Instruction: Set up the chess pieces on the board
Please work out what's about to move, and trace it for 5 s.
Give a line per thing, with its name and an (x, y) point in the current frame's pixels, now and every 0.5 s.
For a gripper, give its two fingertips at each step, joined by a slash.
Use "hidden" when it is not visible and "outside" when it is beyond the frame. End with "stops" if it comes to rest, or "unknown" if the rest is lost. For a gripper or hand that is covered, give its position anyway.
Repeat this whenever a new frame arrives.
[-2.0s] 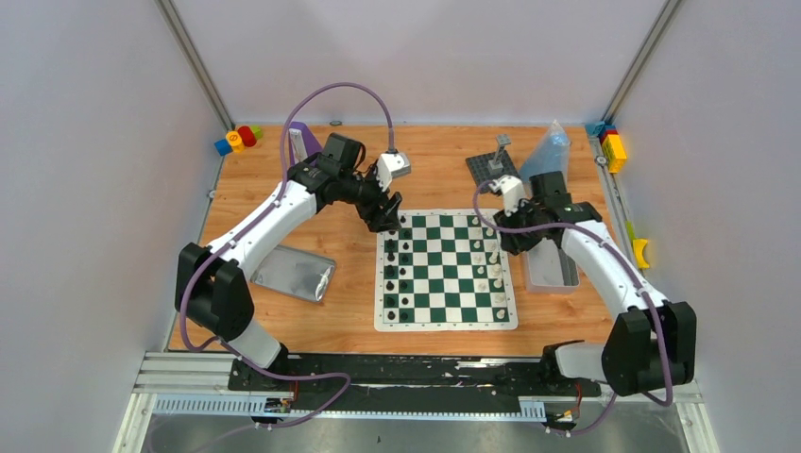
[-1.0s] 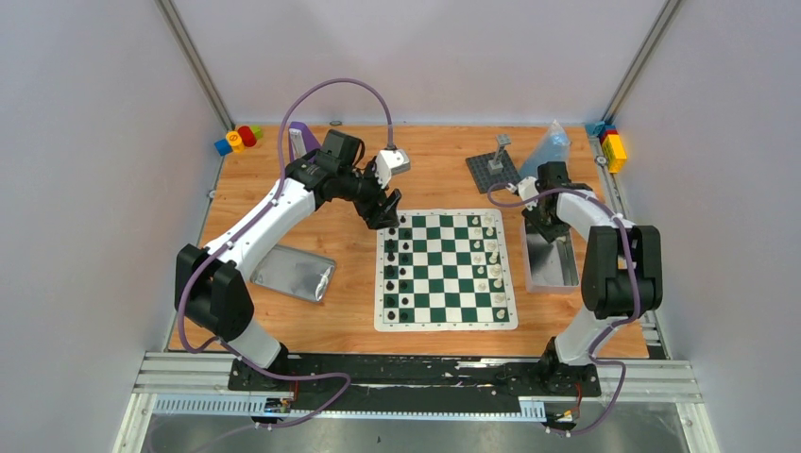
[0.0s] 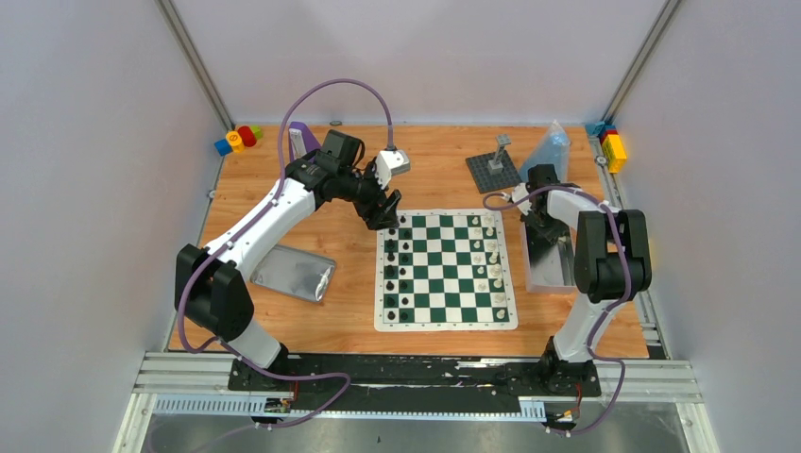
robot's left gripper: (388, 204)/(399, 226) (388, 204)/(399, 226) (388, 204)/(399, 226) (388, 204)/(399, 226) (384, 198)/(395, 220) (379, 189)/(392, 211) stops
robot's right gripper: (556, 240)/(561, 235) (558, 238)/(561, 234) (558, 237)/(560, 234) (551, 232)/(553, 230) (515, 250)/(517, 247) (477, 278)/(478, 275) (442, 277)/(442, 275) (422, 288)/(422, 285) (417, 289)/(417, 286) (417, 288)/(418, 281) (417, 285)/(418, 280)

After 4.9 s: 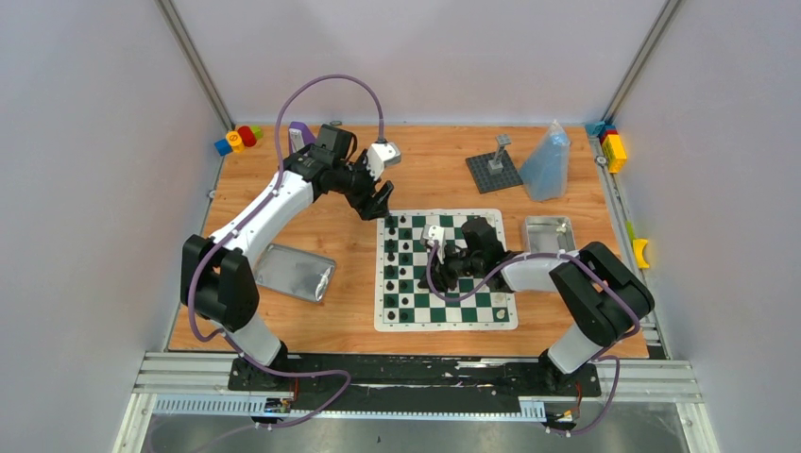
robot's right gripper: (417, 285)/(418, 280) (416, 286)/(416, 283) (417, 281)/(417, 278) (452, 275)/(452, 272) (472, 299)/(473, 296) (477, 297)/(478, 294) stops

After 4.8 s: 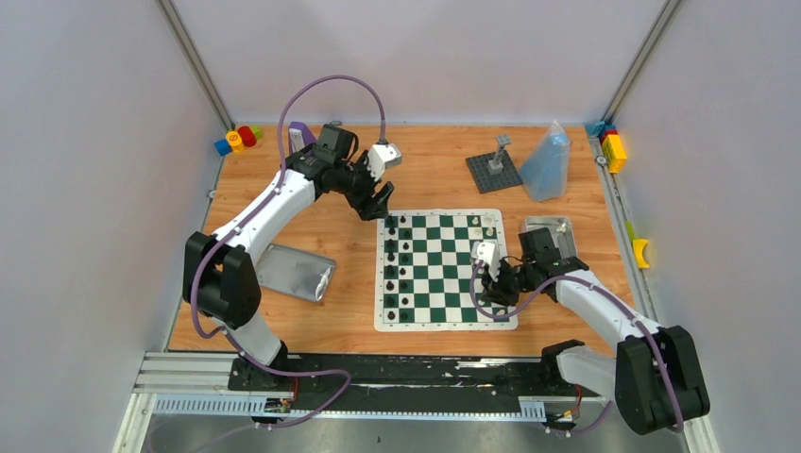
robot's right gripper: (480, 298)/(481, 294) (490, 278)/(494, 268) (535, 244)/(544, 238) (551, 232)/(561, 228) (553, 232)/(563, 228) (553, 232)/(563, 228) (548, 231)/(554, 228) (553, 228)/(564, 224) (555, 232)/(567, 228) (555, 232)/(562, 231) (546, 236)/(554, 235)

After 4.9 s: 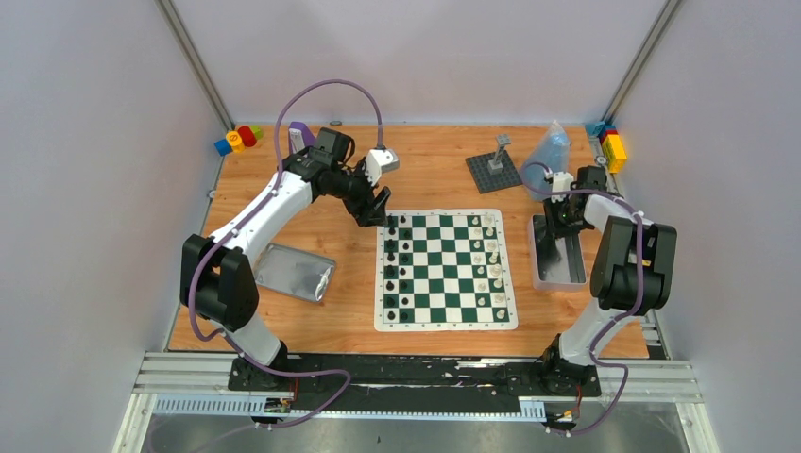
robot's left gripper: (376, 203)/(387, 223) (375, 203)/(386, 223) (375, 204)/(386, 224) (375, 206)/(386, 225) (375, 206)/(386, 225) (375, 206)/(386, 225) (374, 205)/(385, 224) (372, 205)/(383, 224) (376, 204)/(386, 221) (419, 205)/(422, 212) (433, 210)/(437, 207)
robot's right gripper: (547, 236)/(553, 235) (547, 226)/(557, 224) (557, 234)/(568, 232) (561, 231)/(573, 229) (561, 229)/(576, 228) (570, 227)/(577, 226) (574, 227)/(577, 227) (556, 242)/(559, 241) (512, 235)/(514, 233) (451, 235)/(452, 232) (442, 225)/(443, 222)

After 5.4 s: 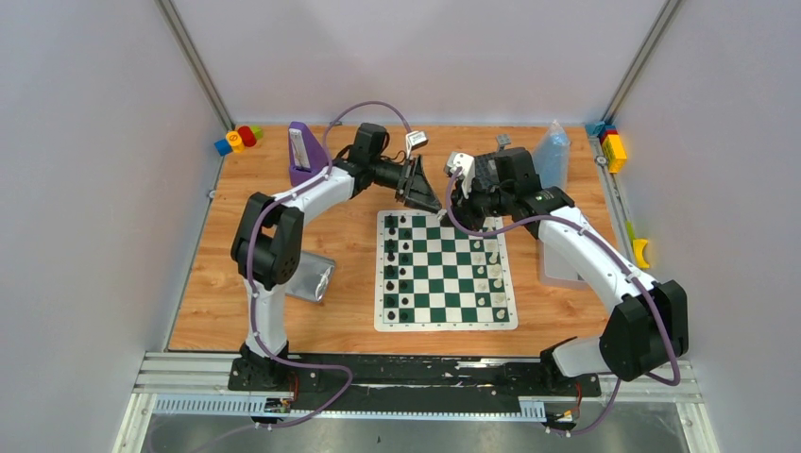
white chess piece: (441, 216) hidden hidden hidden (450, 210) (447, 198) (446, 198) (446, 198) (446, 199) (446, 200) (454, 204)
robot's left gripper: (440, 211)/(442, 207) (442, 216)/(444, 213) (444, 217)/(446, 215) (445, 216)/(446, 215) (446, 204)/(446, 203) stops
robot's right gripper: (441, 221)/(442, 219) (442, 221)/(443, 218) (443, 220)/(444, 218) (443, 221)/(445, 216) (455, 204)/(463, 194) (453, 199)/(458, 192) (448, 201)/(453, 195) (447, 201)/(449, 198) (446, 200)/(447, 198) (446, 200)/(446, 199) (457, 206)/(458, 204)

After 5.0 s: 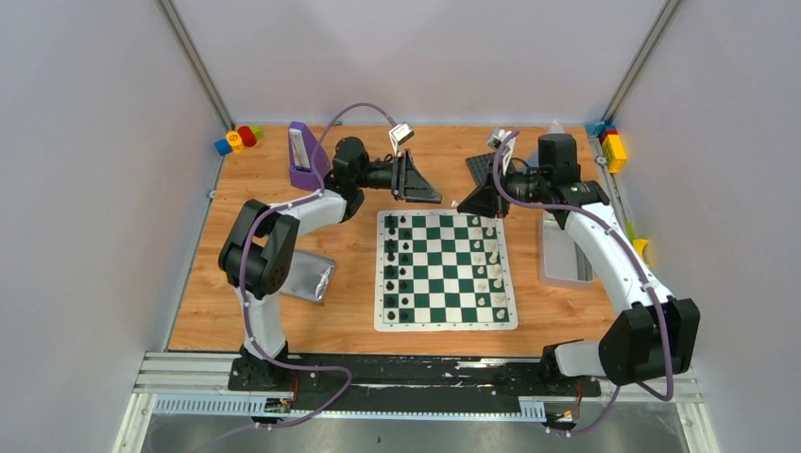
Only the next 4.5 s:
white chess piece: (454, 204) hidden hidden hidden hidden hidden hidden hidden (499, 299) (499, 299)
robot's left gripper: (442, 200)/(442, 197) (402, 188)/(417, 199) (336, 169)/(362, 185) (330, 171)/(358, 187) (331, 172)/(359, 189) (333, 173)/(360, 190) (333, 174)/(360, 191) (333, 174)/(360, 191) (333, 176)/(360, 192) (316, 167)/(347, 184)
robot's right gripper: (458, 207)/(458, 205) (475, 275)/(476, 272) (488, 315)/(488, 312) (492, 322)/(492, 319) (489, 318)/(490, 315) (488, 316)/(488, 313) (489, 316)/(489, 312) (488, 316)/(489, 311) (484, 314)/(485, 308) (479, 245)/(492, 226)

